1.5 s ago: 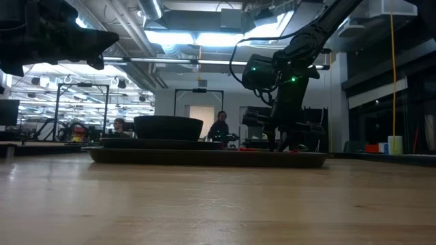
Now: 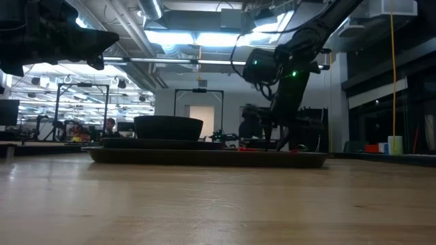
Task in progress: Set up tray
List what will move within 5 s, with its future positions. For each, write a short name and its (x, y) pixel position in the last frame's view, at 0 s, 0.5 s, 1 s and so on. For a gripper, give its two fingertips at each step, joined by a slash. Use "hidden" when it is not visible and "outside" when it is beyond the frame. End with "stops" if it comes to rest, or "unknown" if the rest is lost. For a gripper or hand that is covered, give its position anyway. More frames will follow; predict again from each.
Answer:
robot's left gripper: (117, 38)/(117, 38) (117, 38)/(117, 38) (118, 48)/(118, 48) (123, 50)/(123, 50) (121, 48)/(121, 48) (122, 55)/(122, 55) (124, 53)/(124, 53) (124, 60)/(124, 60) stops
robot's right gripper: (266, 151)/(276, 153) (272, 108)/(280, 111) (282, 82)/(283, 82) (285, 71)/(285, 71) (292, 76)/(292, 77) (314, 43)/(314, 43) (346, 28)/(346, 28) (376, 15)/(376, 15) (382, 13)/(374, 17) (401, 18)/(393, 22) (400, 34)/(393, 37)

